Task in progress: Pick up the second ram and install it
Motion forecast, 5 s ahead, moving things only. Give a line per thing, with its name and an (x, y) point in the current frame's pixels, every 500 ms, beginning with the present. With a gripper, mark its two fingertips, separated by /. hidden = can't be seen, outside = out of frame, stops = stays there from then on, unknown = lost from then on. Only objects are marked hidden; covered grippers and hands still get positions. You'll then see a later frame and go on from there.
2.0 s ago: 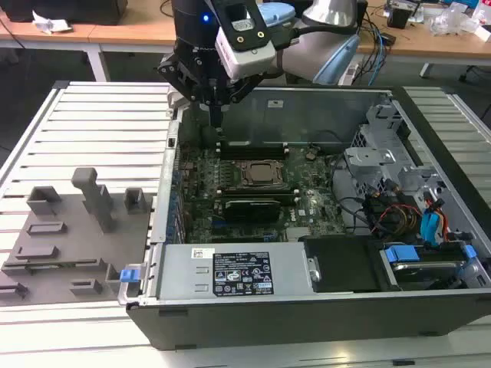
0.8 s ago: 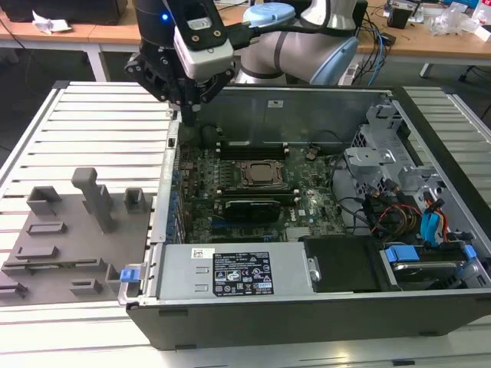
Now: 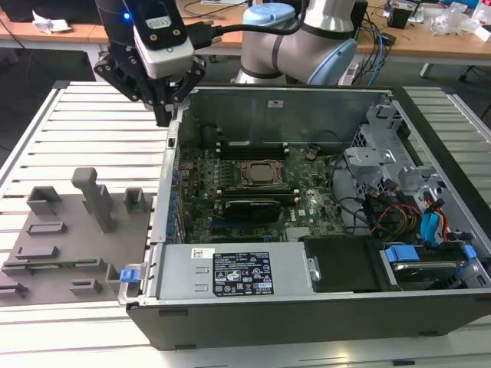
black two-finger robot gripper: (161, 126)/(166, 126) (150, 126)/(154, 126) (138, 126)/(143, 126) (127, 126)/(132, 126) (118, 126)/(123, 126) (109, 126)/(114, 126) (101, 126)/(106, 126) (91, 127)/(96, 126) (70, 131)/(75, 131) (47, 142)/(53, 141) (28, 154)/(35, 153)

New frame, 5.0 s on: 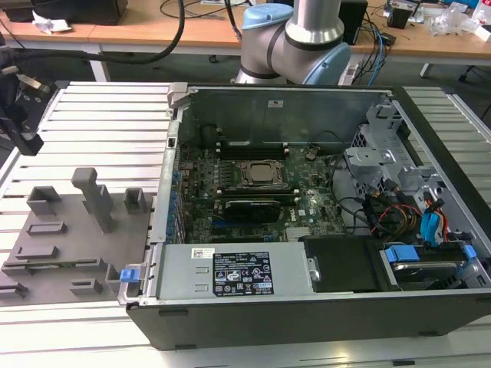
black two-finger robot gripper: (28, 154)/(35, 153) (18, 160)/(25, 159) (11, 165)/(17, 163) (4, 171)/(10, 168) (0, 175)/(5, 173) (0, 178)/(2, 175) (0, 178)/(2, 175) (0, 178)/(2, 175) (0, 178)/(2, 174) (0, 178)/(2, 174) outside

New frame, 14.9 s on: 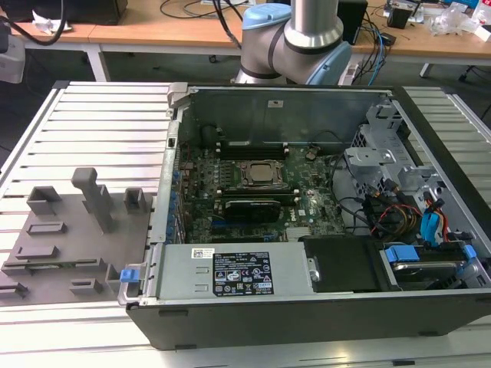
black two-finger robot gripper: outside (0, 195)/(2, 179) (0, 199)/(5, 184) (0, 203)/(8, 187) (1, 206)/(10, 191) (2, 209)/(13, 194) (4, 212)/(15, 196) (6, 215)/(17, 199) (9, 218)/(19, 202) (11, 223)/(21, 207) (14, 228)/(24, 213)

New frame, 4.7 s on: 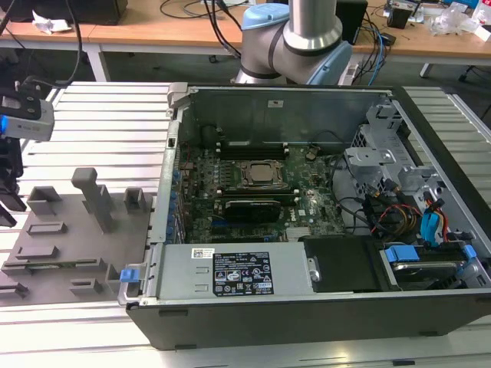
black two-finger robot gripper: (11, 225)/(21, 209) (16, 230)/(26, 216) (20, 235)/(30, 220) (23, 239)/(33, 223) (24, 241)/(34, 225) (25, 242)/(35, 227) (27, 244)/(36, 228) (28, 245)/(36, 229) (28, 246)/(36, 230) (29, 247)/(38, 232) (33, 250)/(41, 235)

